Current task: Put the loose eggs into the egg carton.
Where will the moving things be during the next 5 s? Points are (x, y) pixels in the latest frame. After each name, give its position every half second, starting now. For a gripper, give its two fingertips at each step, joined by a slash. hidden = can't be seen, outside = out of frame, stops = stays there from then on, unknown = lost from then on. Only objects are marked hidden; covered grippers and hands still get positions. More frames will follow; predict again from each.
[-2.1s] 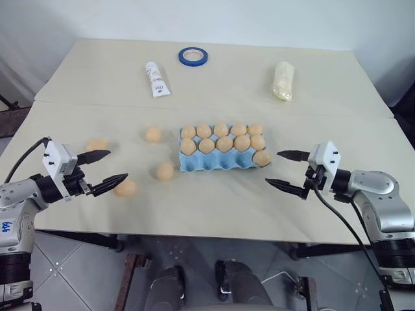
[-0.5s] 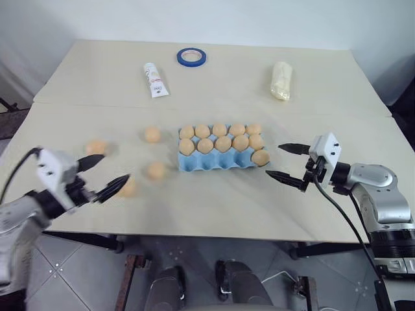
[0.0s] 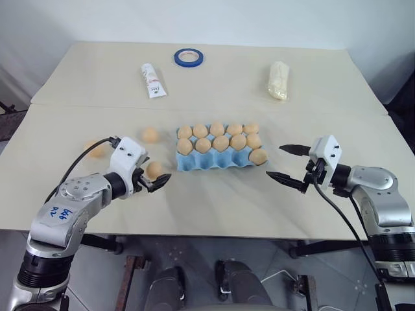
brown egg: (154, 170) (155, 170) (158, 170) (186, 135) (203, 122) (219, 125) (247, 143) (251, 146) (245, 158) stops
left gripper: (149, 158)/(172, 174) (149, 165)/(171, 180) (150, 163)/(171, 172) (183, 126)/(200, 139) (202, 112)/(218, 128) (218, 116)/(233, 132) (247, 134)/(259, 152) (250, 132)/(261, 150) (238, 130)/(249, 154) (171, 151)/(189, 170) (104, 171)/(129, 187)
right gripper: (279, 148)/(266, 172) (280, 150)/(267, 174) (282, 149)/(268, 174) (287, 149)/(272, 174) (292, 152)/(275, 176) (295, 155)/(277, 179) (295, 156)/(276, 180) (296, 156)/(276, 179) (295, 154)/(276, 178) (288, 160)/(274, 186) (280, 165)/(272, 193)

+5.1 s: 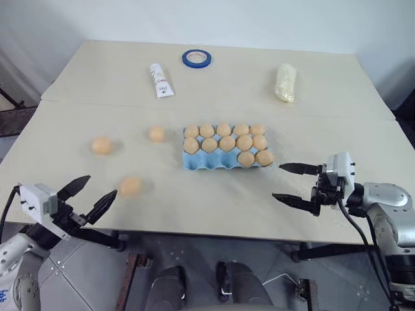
brown egg: (129, 186) (129, 186) (129, 186) (131, 188) (143, 169) (177, 130) (225, 143) (228, 155) (228, 158) stops
left gripper: (91, 176)/(117, 190) (98, 172)/(125, 186) (109, 161)/(136, 176) (127, 170)/(145, 180) (148, 157)/(160, 166) (186, 118)/(195, 130) (233, 132)/(241, 147) (234, 128)/(243, 149) (192, 116)/(208, 139) (128, 123)/(153, 140) (101, 139)/(129, 152)
right gripper: (279, 167)/(272, 194) (276, 168)/(272, 198) (274, 162)/(271, 194) (277, 162)/(272, 192) (281, 160)/(274, 189) (287, 155)/(277, 184) (289, 157)/(276, 185) (291, 157)/(277, 184) (290, 153)/(277, 181) (288, 150)/(276, 178) (284, 145)/(274, 174)

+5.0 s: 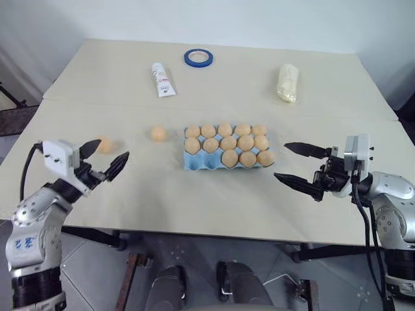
brown egg: (156, 134) (156, 134) (156, 134) (164, 138) (184, 147) (205, 156) (209, 159) stops
brown egg: (100, 146) (100, 146) (100, 146) (100, 146) (100, 146) (100, 146) (100, 146) hidden (100, 146) (100, 145) (104, 137)
left gripper: (101, 139)/(129, 152) (122, 130)/(146, 141) (141, 126)/(162, 137) (161, 129)/(176, 139) (184, 134)/(195, 147) (207, 138)/(214, 156) (179, 127)/(193, 147) (98, 129)/(124, 140) (43, 149)/(77, 149) (63, 138)/(92, 137) (81, 132)/(105, 133)
right gripper: (284, 145)/(274, 174) (286, 141)/(274, 169) (288, 141)/(275, 168) (291, 141)/(277, 168) (292, 144)/(278, 171) (294, 148)/(279, 174) (293, 146)/(278, 172) (286, 141)/(273, 167) (278, 140)/(267, 166) stops

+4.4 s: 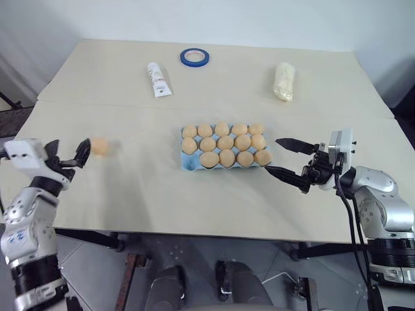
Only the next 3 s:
brown egg: (100, 146) (103, 139) (106, 131) (158, 131) (195, 146) (192, 158) (191, 162)
left gripper: (59, 139)/(89, 138) (78, 133)/(102, 134) (96, 128)/(116, 129) (153, 126)/(170, 133) (194, 136)/(208, 149) (190, 130)/(204, 147) (179, 114)/(196, 133)
right gripper: (275, 140)/(265, 167) (278, 141)/(267, 168) (280, 143)/(269, 169) (282, 145)/(270, 171) (286, 148)/(272, 173) stops

